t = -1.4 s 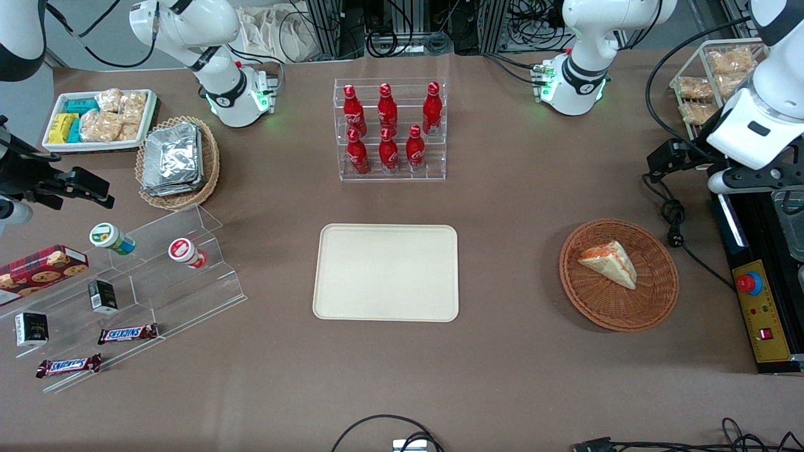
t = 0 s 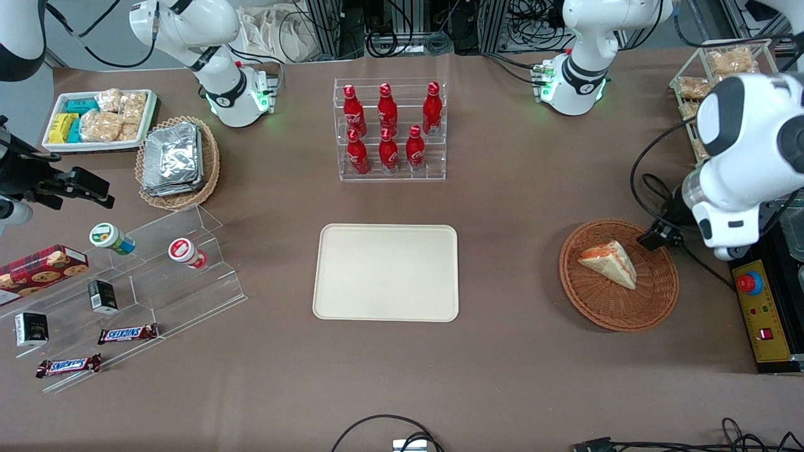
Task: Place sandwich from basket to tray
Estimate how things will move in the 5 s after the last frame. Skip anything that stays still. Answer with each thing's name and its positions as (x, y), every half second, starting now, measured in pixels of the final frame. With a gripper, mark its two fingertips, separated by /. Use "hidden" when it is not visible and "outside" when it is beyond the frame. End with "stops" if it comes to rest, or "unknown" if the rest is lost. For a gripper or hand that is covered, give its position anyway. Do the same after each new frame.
wrapped triangular sandwich: (609, 264) (609, 264) (609, 264) (609, 264) (606, 267) (563, 258) (520, 249) (479, 255) (440, 269) stops
gripper: (642, 240)/(665, 208) (623, 263)/(639, 232) (611, 273)/(625, 244) (603, 273)/(614, 248) (605, 268)/(610, 257) (584, 258)/(589, 252) (514, 227)/(522, 224) (454, 218)/(462, 216) (437, 248)/(444, 248) (435, 259)/(442, 259) (432, 264)/(451, 262)

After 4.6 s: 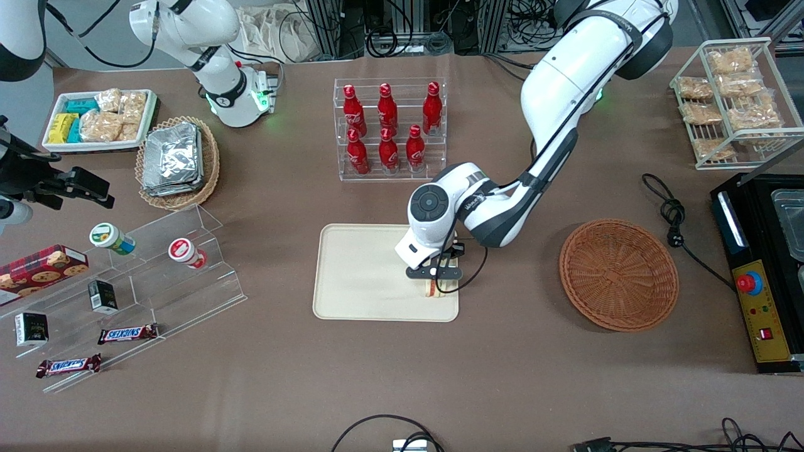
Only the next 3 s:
gripper: (435, 259)/(442, 259) (431, 264)/(453, 261) (444, 260)/(483, 249) (533, 238)/(579, 231) (598, 200)/(646, 201) (632, 192)/(683, 193) (653, 191)/(704, 189)

